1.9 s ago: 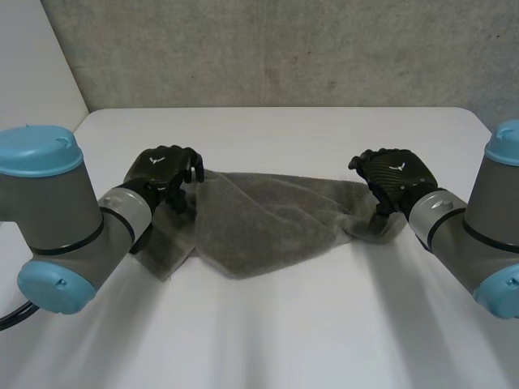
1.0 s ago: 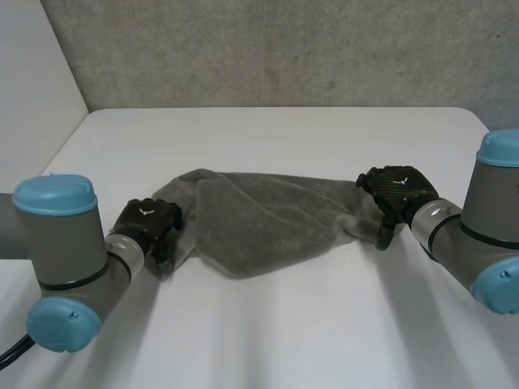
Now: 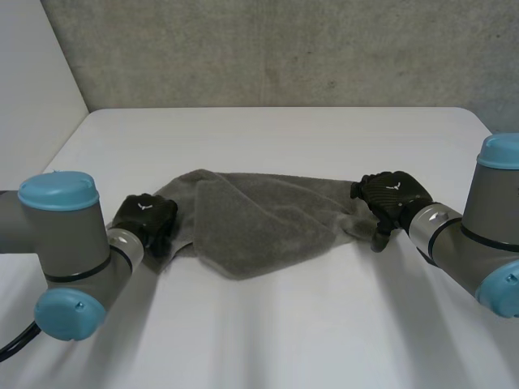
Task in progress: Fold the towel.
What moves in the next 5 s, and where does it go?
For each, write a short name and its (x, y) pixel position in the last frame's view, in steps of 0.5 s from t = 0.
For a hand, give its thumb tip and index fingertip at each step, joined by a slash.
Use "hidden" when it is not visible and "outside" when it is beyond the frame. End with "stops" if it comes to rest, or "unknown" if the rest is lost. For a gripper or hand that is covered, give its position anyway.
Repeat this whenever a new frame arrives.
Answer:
gray towel: (259, 221) (259, 221) (268, 224) (279, 229) (290, 233) (289, 234) (286, 236) (283, 234) (273, 208) (272, 122) (263, 154)
left robot hand: (159, 254)/(169, 237) (158, 251)/(168, 233) (151, 239)/(161, 220) (141, 224)/(153, 205) (132, 209)/(144, 189) (130, 208)/(143, 189) (130, 210)/(144, 192) (129, 208)/(143, 188) (122, 161)/(136, 144) (107, 27)/(120, 18) (116, 113)/(130, 99)
right robot hand: (376, 249)/(354, 196) (374, 255)/(350, 204) (388, 230)/(368, 190) (406, 198)/(391, 169) (424, 165)/(414, 149) (419, 205)/(405, 176) (408, 262)/(387, 214) (415, 250)/(398, 226) (428, 182)/(412, 160) (444, 38)/(432, 20) (425, 116)/(408, 96)

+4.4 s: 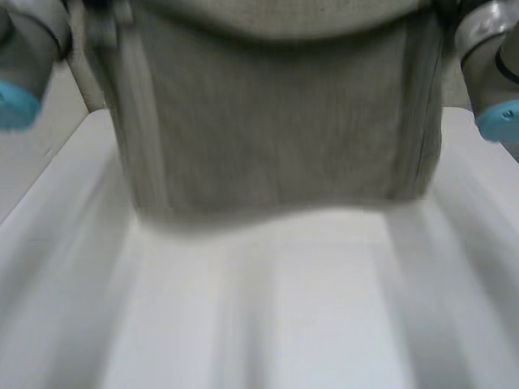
gray towel: (274, 115) (265, 147) (255, 180) (250, 201) (261, 174) (273, 147) (271, 119) (267, 59) (266, 104) (266, 175) (277, 220)
left robot hand: (105, 10)/(118, 2) (114, 96)/(128, 83) (123, 182)/(138, 164) (126, 242)/(141, 219) (105, 196)/(119, 169) (84, 151)/(96, 118) (58, 105)/(71, 69) outside outside (89, 224)/(104, 197) (99, 227)/(118, 199)
right robot hand: (448, 23)/(436, 5) (429, 101)/(413, 81) (409, 178)/(389, 157) (399, 231)/(376, 207) (426, 184)/(401, 154) (452, 136)/(427, 101) (482, 96)/(451, 65) outside outside (457, 217)/(426, 185) (457, 223)/(425, 194)

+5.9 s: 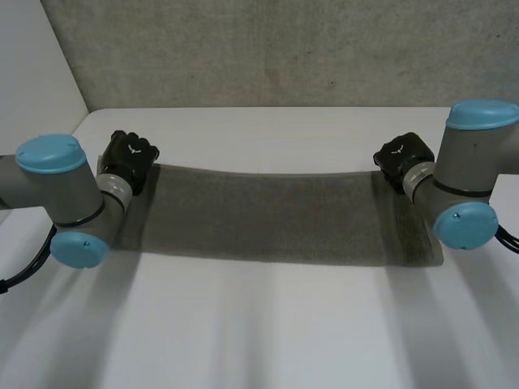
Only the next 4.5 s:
gray towel: (274, 215) (273, 218) (272, 221) (288, 225) (314, 232) (281, 232) (283, 232) (287, 231) (290, 230) (292, 230)
left robot hand: (139, 185)/(151, 164) (145, 203)/(160, 163) (150, 221)/(170, 161) (154, 234)/(176, 158) (150, 229)/(171, 150) (148, 229)/(169, 149) (150, 231)/(171, 152) (151, 232)/(173, 153) stops
right robot hand: (398, 190)/(383, 171) (410, 214)/(393, 193) (421, 239)/(404, 214) (452, 243)/(436, 217) (409, 204)/(395, 182) (262, 219)/(236, 183) (301, 228)/(266, 176) (334, 237)/(305, 193) (368, 245)/(343, 210) (388, 250)/(367, 220)

